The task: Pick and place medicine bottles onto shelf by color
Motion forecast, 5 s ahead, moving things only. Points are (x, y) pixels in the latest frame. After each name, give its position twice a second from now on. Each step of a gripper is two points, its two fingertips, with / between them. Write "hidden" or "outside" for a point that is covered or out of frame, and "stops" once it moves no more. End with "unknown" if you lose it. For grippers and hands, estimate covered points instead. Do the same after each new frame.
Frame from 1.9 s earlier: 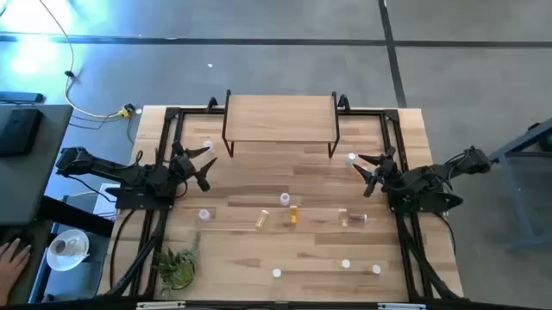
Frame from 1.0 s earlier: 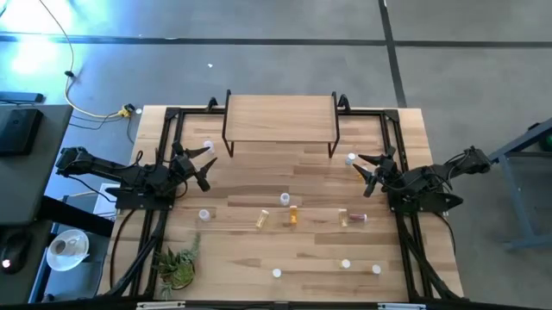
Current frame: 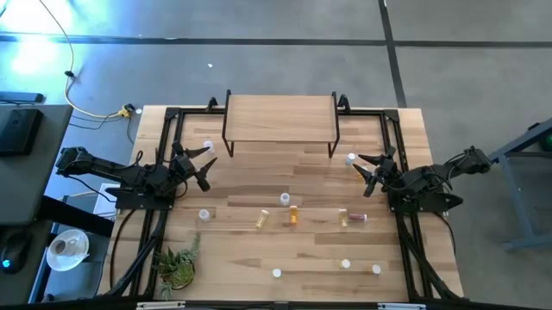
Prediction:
robot's left gripper: (211, 149)/(217, 158) (211, 149)/(217, 158) (211, 149)/(217, 158) (211, 149)/(217, 158) (211, 149)/(217, 158) (213, 151)/(219, 161) (216, 156)/(221, 166) stops
robot's right gripper: (352, 164)/(357, 156) (352, 164)/(357, 156) (352, 164)/(357, 156) (352, 164)/(357, 156) (353, 163)/(358, 155) (353, 161)/(358, 153) (360, 152)/(364, 145) (383, 143)/(384, 135) (382, 124)/(390, 118) (368, 141)/(376, 136) (354, 150)/(363, 143)

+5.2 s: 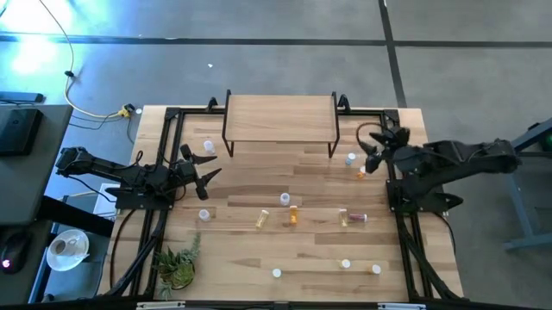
robot's right gripper: (359, 141)/(369, 134) (364, 152)/(375, 147) (360, 163)/(372, 161) (358, 169)/(370, 168) (358, 170)/(370, 168) (358, 171)/(369, 169) (360, 171)/(367, 170) (359, 171)/(365, 170) (354, 155)/(360, 153) (355, 116)/(360, 115) (356, 76)/(362, 75)

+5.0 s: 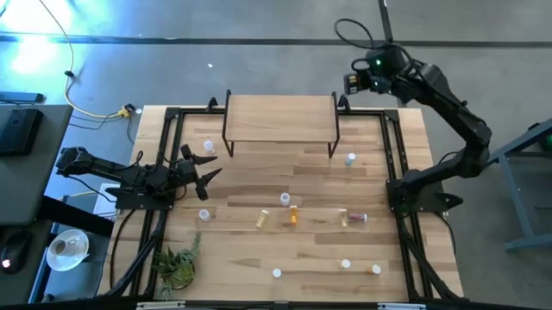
robot's left gripper: (218, 159)/(222, 169) (218, 159)/(222, 170) (218, 159)/(222, 170) (218, 159)/(222, 170) (218, 159)/(222, 170) (218, 159)/(222, 170) (218, 159)/(222, 170) (221, 166)/(223, 177) (217, 173)/(218, 184) (213, 196)/(209, 207) (205, 196)/(201, 208)
robot's right gripper: (356, 76)/(362, 75) (339, 76)/(344, 74) (322, 96)/(326, 93) (315, 103)/(320, 100) (314, 106)/(319, 103) (314, 106)/(321, 100) (314, 104)/(322, 97) (311, 109)/(318, 101) (305, 127)/(310, 117) stops

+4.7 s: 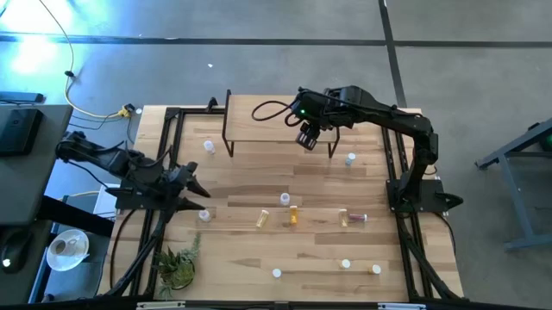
robot's left gripper: (210, 198)/(206, 209) (205, 198)/(203, 209) (200, 204)/(199, 215) (198, 210)/(198, 221) (201, 208)/(203, 219) (202, 207)/(205, 217) (202, 206)/(205, 216) (202, 209)/(204, 216) (219, 196)/(220, 203) (229, 128)/(232, 135) (229, 91)/(234, 97)

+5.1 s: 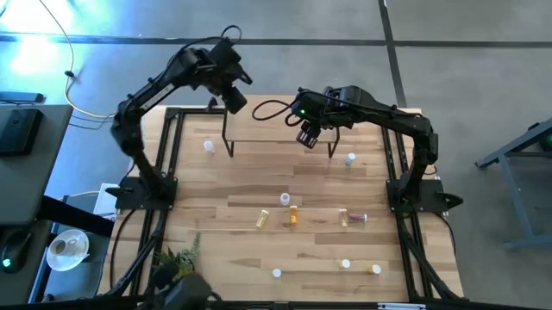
robot's left gripper: (228, 90)/(233, 96) (234, 101)/(238, 107) (237, 105)/(241, 110) (237, 104)/(242, 111) (238, 98)/(243, 107) (239, 88)/(245, 97) (238, 92)/(242, 102) (224, 113)/(229, 123) (214, 128)/(219, 137) (215, 137)/(219, 145) (225, 154)/(227, 163)
robot's right gripper: (307, 124)/(313, 115) (307, 124)/(313, 115) (307, 124)/(313, 115) (307, 124)/(313, 115) (307, 124)/(314, 115) (309, 126)/(314, 116) (311, 139)/(316, 128) (317, 147)/(321, 136) (319, 166)/(322, 156) (328, 170)/(330, 159) (332, 170)/(335, 159)

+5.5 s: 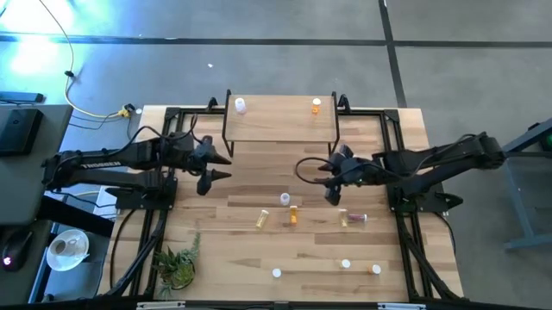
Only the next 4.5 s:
robot's left gripper: (231, 164)/(231, 175) (233, 170)/(232, 182) (233, 174)/(232, 186) (235, 176)/(234, 187) (237, 177)/(237, 188) (235, 192)/(233, 203) stops
robot's right gripper: (314, 179)/(318, 169) (302, 186)/(306, 176) (294, 198)/(297, 187) (295, 209)/(298, 199) (294, 234)/(291, 222) (286, 255)/(282, 243) (276, 274)/(271, 261) (275, 279)/(271, 266) stops

